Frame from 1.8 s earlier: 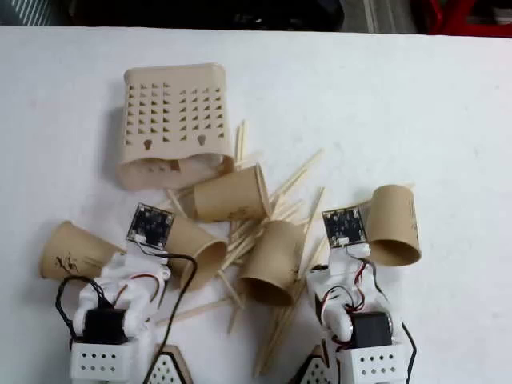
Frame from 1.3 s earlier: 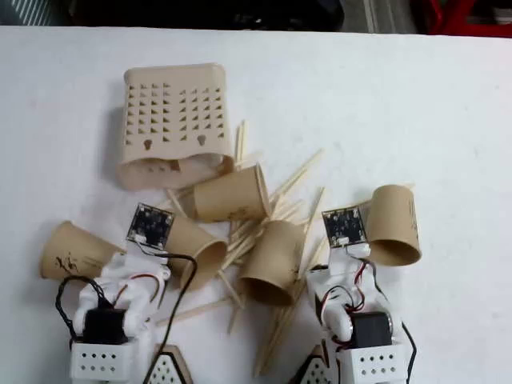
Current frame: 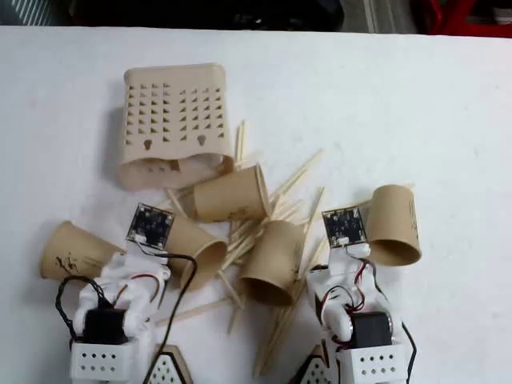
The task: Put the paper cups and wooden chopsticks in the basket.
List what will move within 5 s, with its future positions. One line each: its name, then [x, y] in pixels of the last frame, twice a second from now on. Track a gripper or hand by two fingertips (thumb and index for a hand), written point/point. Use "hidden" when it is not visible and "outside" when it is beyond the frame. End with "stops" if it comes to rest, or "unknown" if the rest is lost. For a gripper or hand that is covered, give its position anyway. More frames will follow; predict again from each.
beige plastic basket: [174, 126] [174, 126] [174, 126] [174, 126] [174, 126] [173, 124] [173, 113] [208, 93] [267, 83] [297, 88] [326, 93]
left gripper: [154, 238]/[163, 242] [144, 234]/[155, 236] [115, 226]/[130, 228] [99, 222]/[124, 224] [99, 222]/[136, 220] [99, 222]/[141, 219] stops
right gripper: [336, 242]/[346, 241] [347, 232]/[359, 231] [348, 203]/[376, 193] [301, 182]/[338, 160] [230, 173]/[264, 139] [203, 163]/[226, 138] [212, 137]/[223, 127] [245, 96]/[254, 88] [288, 78]/[297, 71] [311, 78]/[320, 71] [333, 78]/[343, 71]

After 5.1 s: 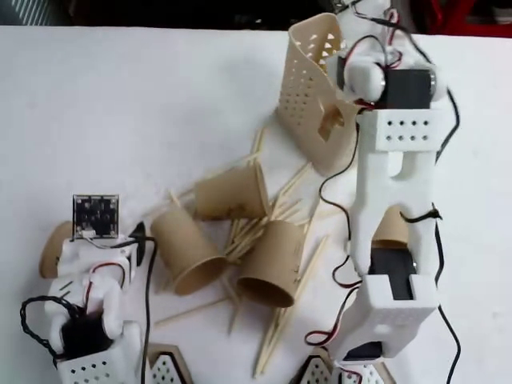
beige plastic basket: [332, 94] [333, 95] [334, 96] [336, 85] [348, 92] [350, 142] [352, 146] [379, 93] [360, 88] [347, 86] [345, 88]
brown paper cup: [393, 225] [393, 225] [393, 225] [393, 225] [393, 225] [415, 227] [487, 217] [510, 181] hidden hidden hidden
right gripper: [338, 78]/[347, 71] [335, 90]/[345, 82] [333, 101]/[342, 93] [337, 94]/[344, 84] [354, 94]/[363, 85] [368, 93]/[377, 84] [371, 107]/[379, 98] [371, 86]/[380, 77] [355, 86]/[363, 77] [340, 91]/[353, 78] [330, 84]/[352, 67]

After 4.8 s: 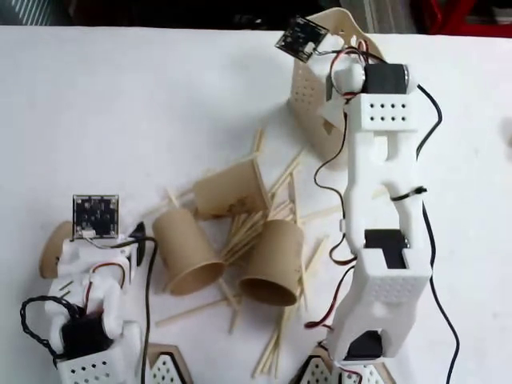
beige plastic basket: [345, 88] [345, 88] [345, 88] [340, 90] [332, 96] stops
right gripper: [333, 98]/[353, 79] [326, 65]/[351, 49] [311, 61]/[337, 46] [300, 69]/[323, 53] [297, 81]/[317, 63] [317, 70]/[341, 52] [346, 54]/[375, 38] outside outside outside outside

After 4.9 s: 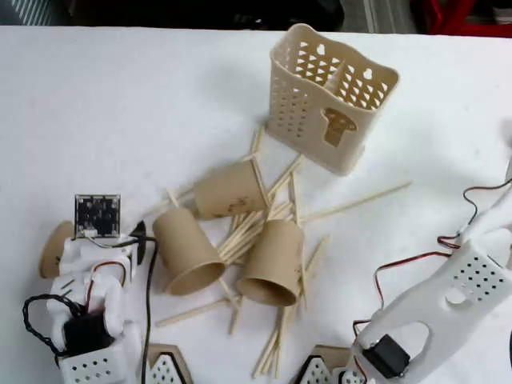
brown paper cup: [187, 251] [187, 251] [187, 251] [187, 251] [187, 251] [187, 251] [187, 251] [189, 241] [196, 235] [198, 186] [182, 178]
brown paper cup: [231, 190] [231, 190] [231, 190] [231, 190] [231, 190] [231, 190] [231, 190] [233, 188] [252, 183] stops
left gripper: [102, 222]/[142, 221] [102, 222]/[142, 221] [101, 221]/[140, 220] [102, 216]/[141, 225] [112, 206]/[149, 244] [174, 234]/[200, 282] [190, 240]/[210, 280] [192, 236]/[206, 261] [187, 218]/[194, 226] [174, 173]/[180, 182] [157, 163]/[163, 173]
right gripper: outside outside [454, 150]/[485, 151] [409, 177]/[440, 166] [393, 212]/[414, 206] [385, 233]/[396, 233] [378, 242]/[388, 242] [375, 253]/[385, 252] [373, 264]/[382, 263] [373, 264]/[382, 263] [390, 276]/[400, 277]

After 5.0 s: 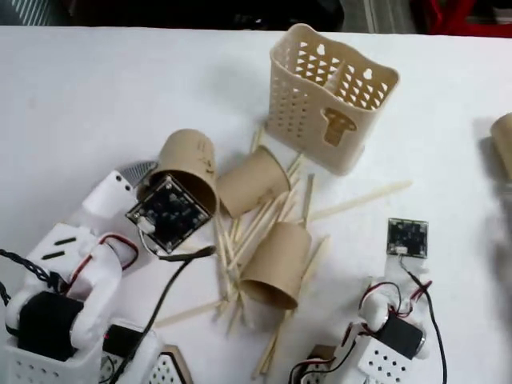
brown paper cup: [182, 178] [181, 173] [192, 159] [253, 114] [347, 95] [367, 84] [371, 77] [358, 86] stops
brown paper cup: [510, 146] [469, 155] [427, 167] [401, 178] [389, 182] stops
left gripper: [157, 163]/[163, 173] [154, 158]/[161, 167] [161, 143]/[168, 152] [219, 92]/[226, 101] [323, 70]/[330, 79] [340, 61]/[351, 74] [335, 48]/[355, 69] [302, 39]/[327, 65] [251, 52]/[285, 86] [201, 95]/[243, 127] [155, 146]/[199, 175]
right gripper: [390, 276]/[400, 277] [395, 278]/[404, 278] [395, 278]/[405, 278] [395, 278]/[405, 278] [395, 278]/[405, 278] [395, 278]/[405, 278] [395, 278]/[405, 278] [395, 278]/[405, 278] [396, 275]/[406, 276] [401, 261]/[412, 262] [384, 238]/[406, 236]
human hand: outside [472, 229]/[463, 192] [426, 223]/[419, 198] outside outside outside outside outside outside outside outside

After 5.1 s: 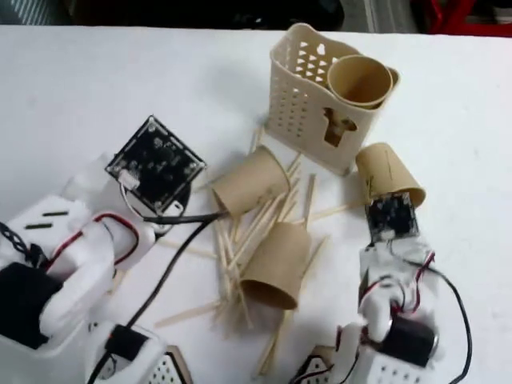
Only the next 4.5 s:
brown paper cup: [389, 182] [389, 182] [395, 181] [428, 179] [460, 177] [463, 129] [431, 51] hidden hidden [360, 81]
left gripper: [146, 157]/[190, 185] [149, 164]/[186, 192] [153, 173]/[183, 200] [157, 187]/[181, 206] [161, 200]/[180, 212] [162, 211]/[178, 220] [161, 218]/[176, 227] [161, 218]/[176, 227] [161, 218]/[176, 227] [151, 216]/[167, 225]
right gripper: [380, 233]/[404, 230] [376, 213]/[403, 212] [378, 195]/[405, 197] [402, 188]/[422, 188] [425, 181]/[439, 179] [424, 131]/[434, 128] [392, 54]/[402, 49] [360, 51]/[378, 43] [338, 57]/[366, 44] [294, 145]/[323, 126]

